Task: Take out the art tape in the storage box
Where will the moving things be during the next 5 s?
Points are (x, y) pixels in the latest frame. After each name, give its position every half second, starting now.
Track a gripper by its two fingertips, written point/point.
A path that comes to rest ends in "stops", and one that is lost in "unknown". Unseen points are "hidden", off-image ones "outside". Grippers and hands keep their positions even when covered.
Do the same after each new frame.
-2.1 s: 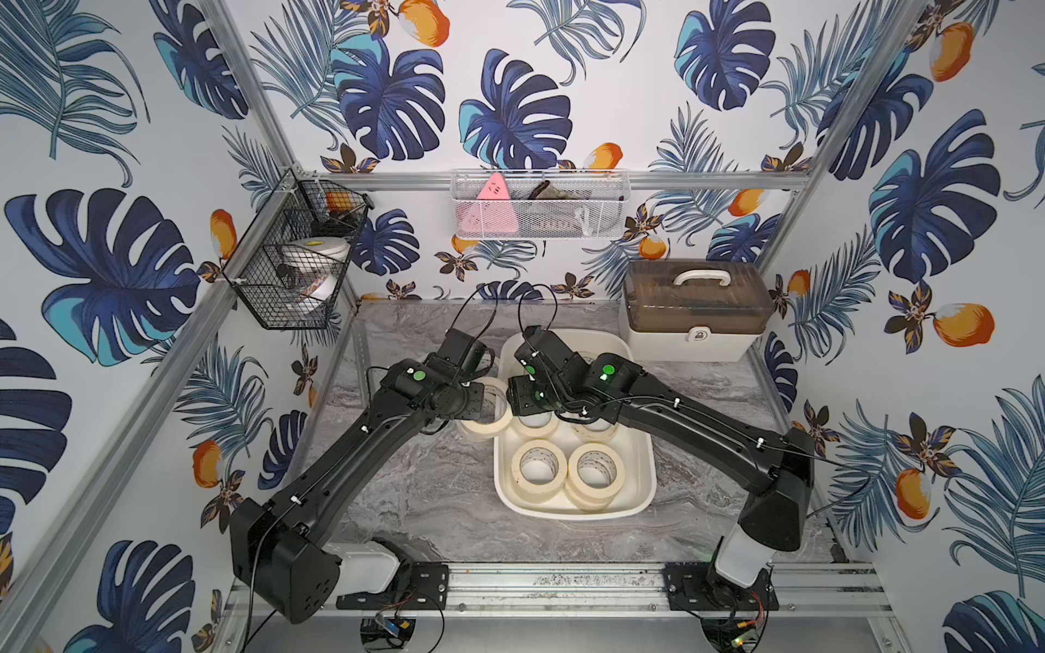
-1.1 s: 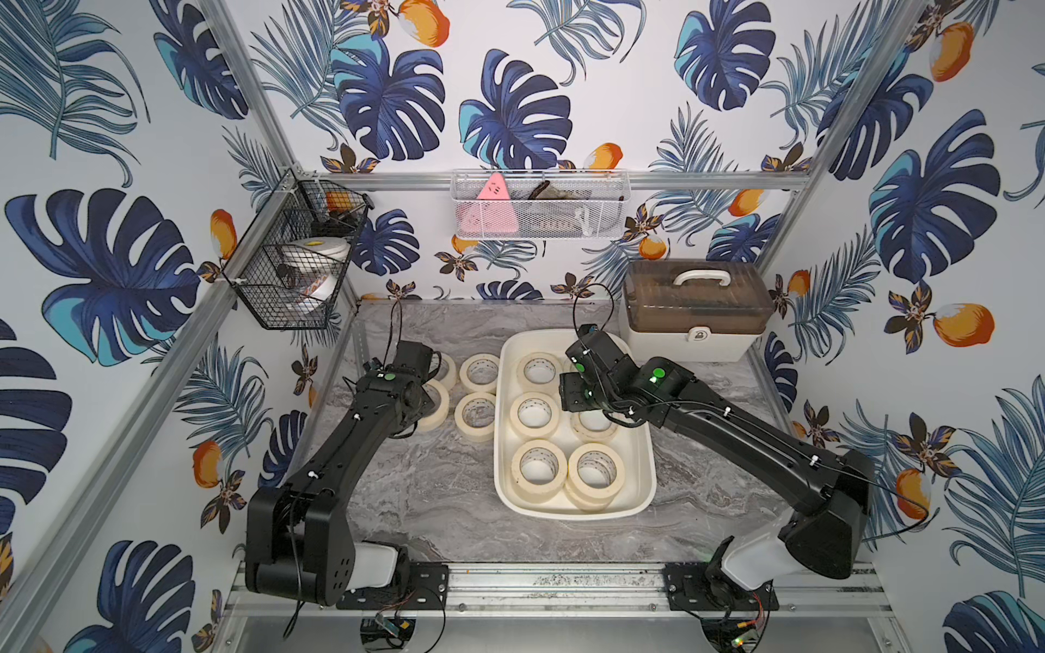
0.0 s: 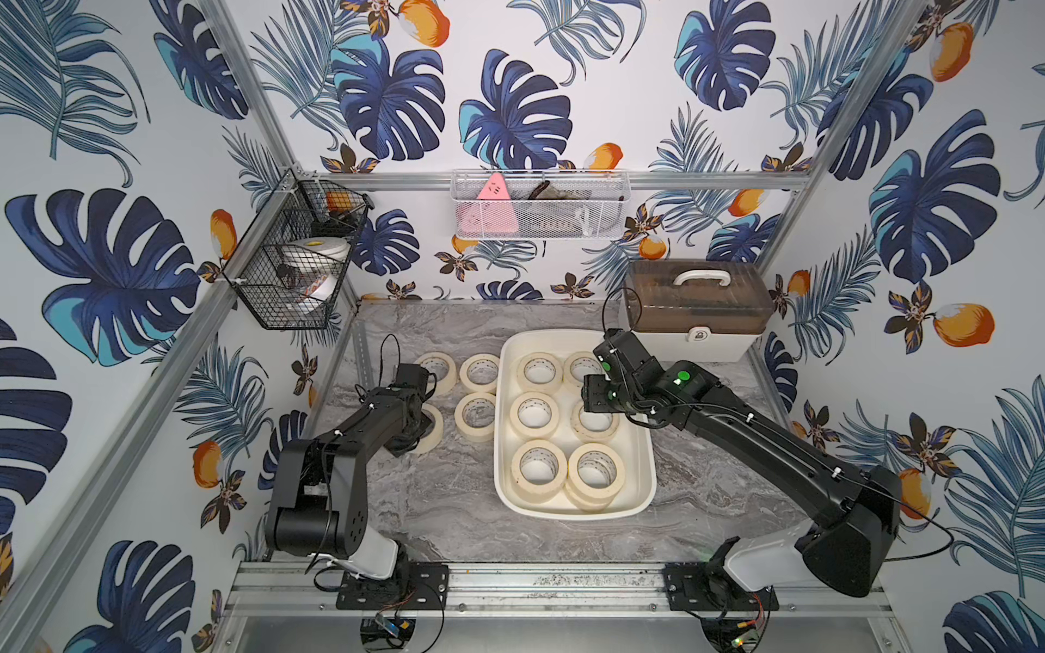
cream masking tape roll: (539, 467) (539, 467) (539, 467) (539, 467) (539, 467) (539, 467) (539, 467) (538, 466) (535, 461) (527, 434) (503, 420)
robot's left gripper: (400, 444)/(407, 438) (410, 436)/(416, 430) (415, 437)/(432, 419) (401, 415)/(427, 392) (408, 406)/(440, 392) (423, 419)/(458, 409) (426, 422)/(460, 412) (426, 423)/(460, 413) (426, 422)/(459, 412) (424, 412)/(456, 404) (439, 413)/(471, 411)
robot's right gripper: (583, 393)/(612, 392) (585, 392)/(614, 392) (581, 398)/(609, 398) (570, 413)/(597, 410) (546, 440)/(569, 433) (542, 454)/(568, 441) (544, 455)/(567, 442) (545, 455)/(559, 447) (548, 455)/(555, 450) (543, 429)/(551, 427) (519, 415)/(528, 413)

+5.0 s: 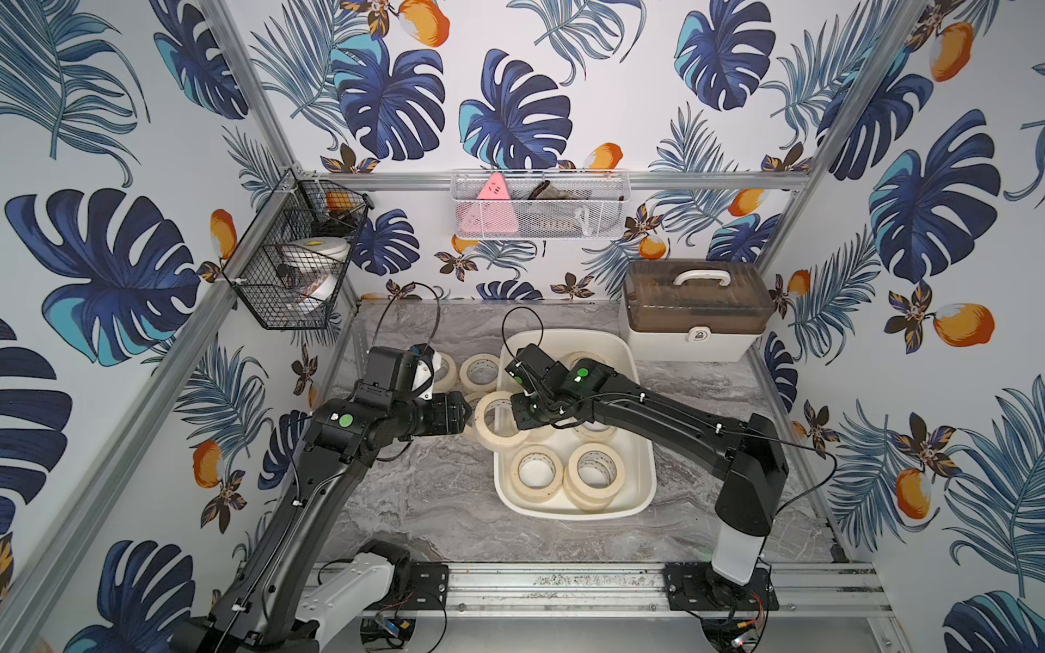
cream masking tape roll: (503, 420) (478, 431) (474, 432) (467, 433) (450, 444) (461, 462) (470, 463) stops
robot's left gripper: (439, 413)/(471, 411) (443, 420)/(476, 420) (450, 424)/(460, 424) (441, 426)/(450, 426) (418, 447)/(427, 445) (434, 467)/(443, 464) (448, 465)/(456, 463) (451, 467)/(459, 465) (449, 467)/(462, 463) (441, 450)/(470, 443) (436, 434)/(479, 426)
robot's right gripper: (519, 415)/(528, 413) (495, 421)/(504, 418) (494, 423)/(502, 421) (492, 418)/(520, 410) (512, 415)/(542, 408) (524, 413)/(555, 407) (548, 409)/(578, 407) (559, 406)/(588, 406) (566, 406)/(595, 408) (591, 419)/(622, 423) (608, 456)/(637, 459)

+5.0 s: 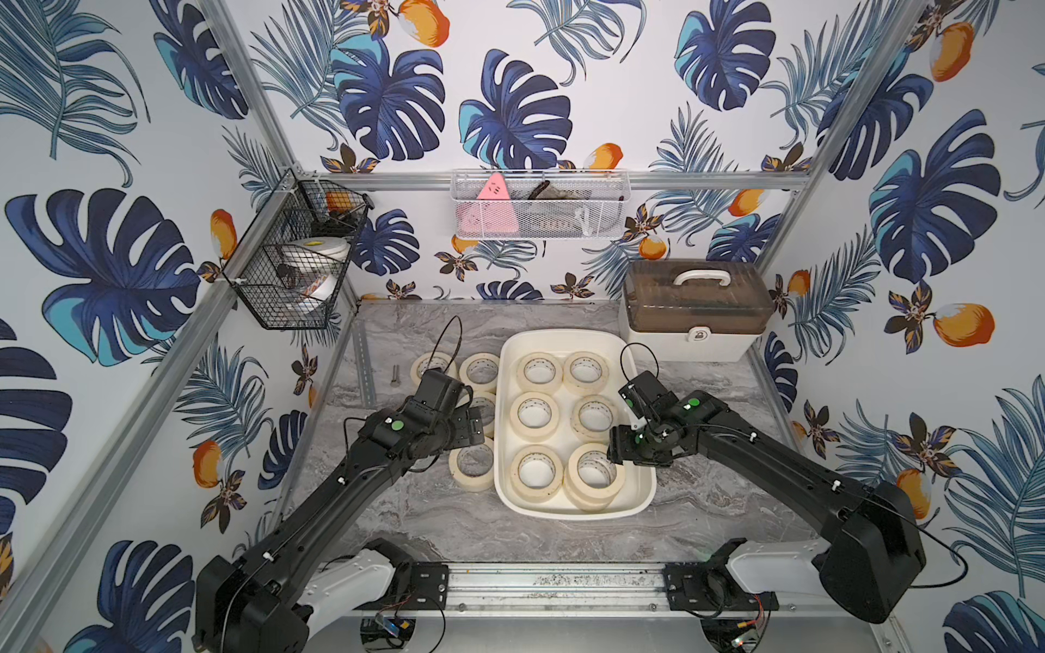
cream masking tape roll: (596, 472) (596, 472) (595, 470) (588, 459) (559, 438) (511, 437) (486, 442) (468, 440) (450, 437) (433, 445) (422, 462)
robot's left gripper: (436, 434)/(479, 426) (439, 430)/(482, 424) (440, 431)/(483, 425) (437, 429)/(481, 425) (440, 422)/(482, 419) (441, 426)/(481, 427) (447, 438)/(478, 440) (459, 441)/(467, 442) (442, 439)/(452, 438) (401, 464)/(410, 458) (398, 482)/(405, 475)
robot's right gripper: (608, 456)/(637, 459) (609, 467)/(631, 469) (610, 468)/(623, 469) (605, 459)/(612, 460) (575, 434)/(583, 435) (525, 436)/(533, 435) (506, 441)/(514, 440) (498, 439)/(515, 436) (517, 421)/(544, 417) (546, 417)/(574, 413) (574, 412)/(603, 411)

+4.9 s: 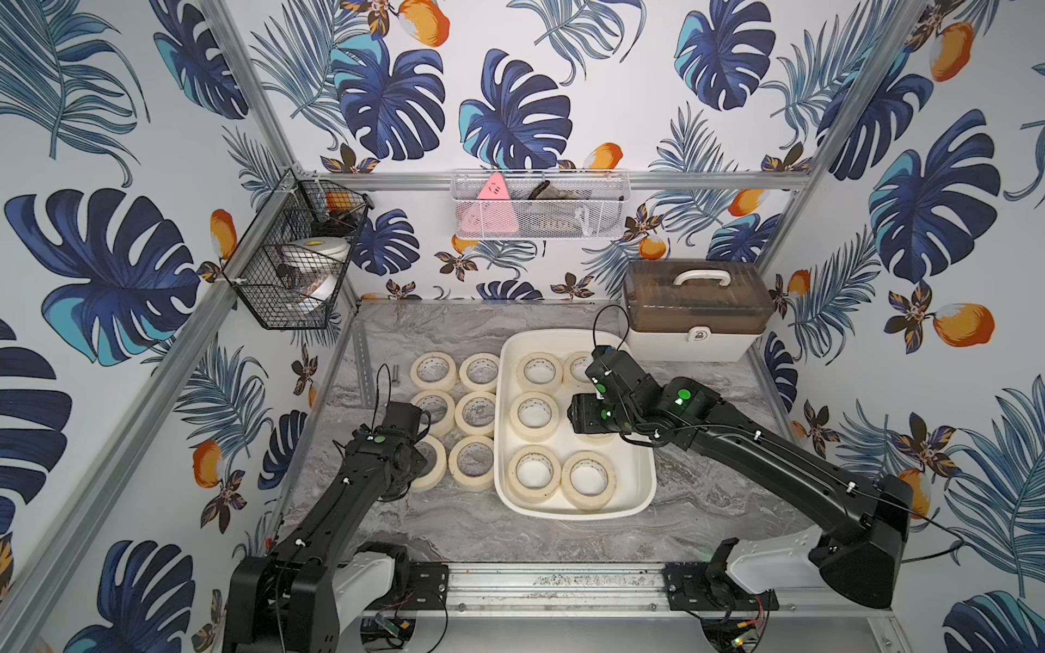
cream masking tape roll: (539, 371) (539, 371) (539, 371) (539, 371) (539, 371) (539, 371) (539, 372) (539, 373) (547, 377) (575, 378) (599, 389)
robot's left gripper: (398, 481)/(405, 474) (403, 482)/(410, 475) (402, 483)/(415, 469) (390, 457)/(420, 432) (449, 385)/(485, 376) (509, 374)/(540, 370) (516, 383)/(539, 378) (515, 385)/(532, 379) (522, 378)/(528, 376) (548, 365)/(558, 366) (574, 378)/(584, 380)
robot's right gripper: (569, 413)/(598, 412) (584, 415)/(613, 415) (591, 419)/(622, 419) (593, 417)/(623, 419) (606, 407)/(641, 413) (616, 405)/(651, 412) (623, 411)/(658, 419) (625, 412)/(659, 421) (625, 412)/(659, 422) (625, 408)/(656, 418) (622, 383)/(646, 392)

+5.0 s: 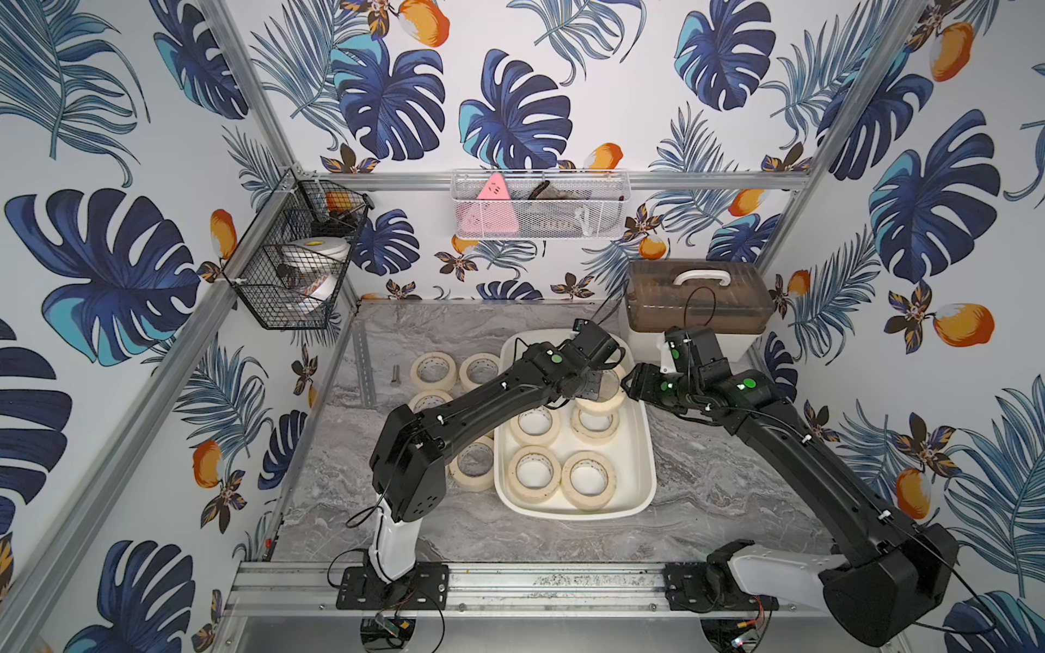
cream masking tape roll: (599, 389) (602, 392) (606, 390) (615, 375) (655, 362) (675, 372) (666, 379) (657, 379) stops
robot's left gripper: (574, 378)/(584, 380) (580, 384)/(591, 386) (580, 381)/(598, 384) (574, 361)/(610, 367) (522, 353)/(561, 355) (516, 360)/(555, 362) (507, 363)/(546, 364) (503, 365)/(542, 366) (502, 364)/(540, 365) (503, 365)/(542, 365) (509, 368)/(547, 368)
robot's right gripper: (622, 383)/(646, 392) (617, 383)/(632, 388) (623, 389)/(629, 390) (629, 379)/(637, 381) (672, 362)/(680, 366) (698, 383)/(705, 388) (680, 388)/(686, 393) (669, 385)/(675, 390) (667, 387)/(673, 392) (665, 379)/(676, 387) (668, 363)/(683, 374)

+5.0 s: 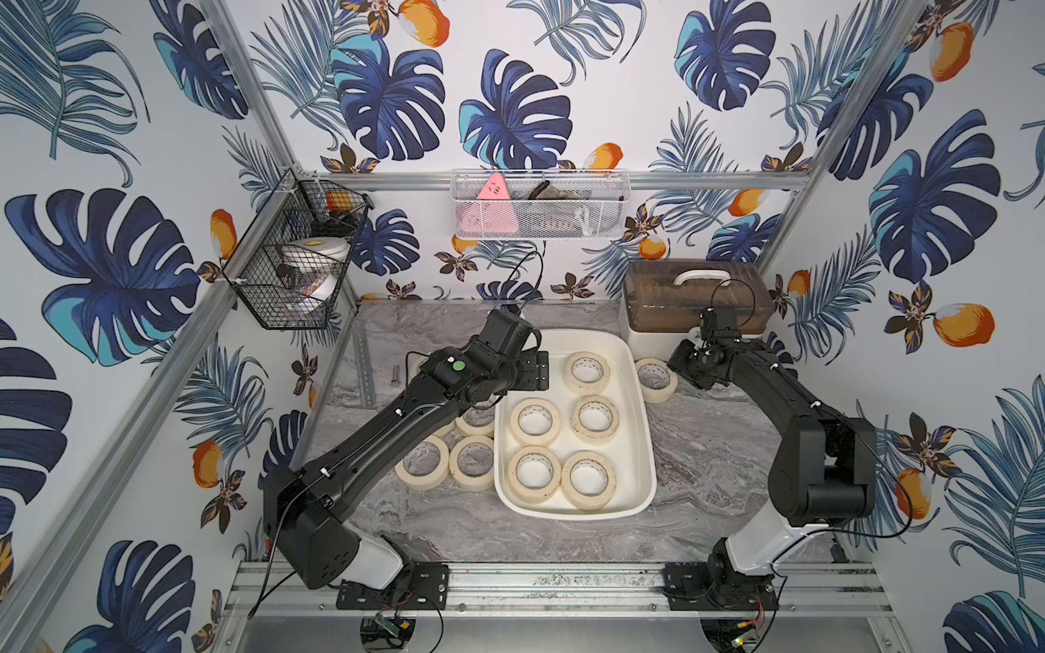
cream masking tape roll: (585, 371) (585, 371) (585, 371) (586, 372) (585, 373) (583, 371) (599, 372) (625, 390) (639, 396) stops
robot's left gripper: (509, 368)/(547, 368) (534, 370)/(568, 368) (547, 374)/(575, 372) (553, 374)/(579, 373) (564, 374)/(572, 373) (561, 368)/(569, 367) (573, 366)/(582, 367) (602, 378)/(612, 380) (616, 381)/(625, 383) (616, 380)/(626, 383) (606, 365)/(643, 376)
robot's right gripper: (668, 363)/(683, 374) (668, 355)/(687, 370) (668, 364)/(687, 380) (670, 371)/(690, 387) (672, 373)/(692, 389) (671, 372)/(691, 388) (658, 373)/(678, 388) (639, 379)/(665, 391) (652, 384)/(673, 392) (659, 394)/(664, 396) (658, 393)/(666, 396)

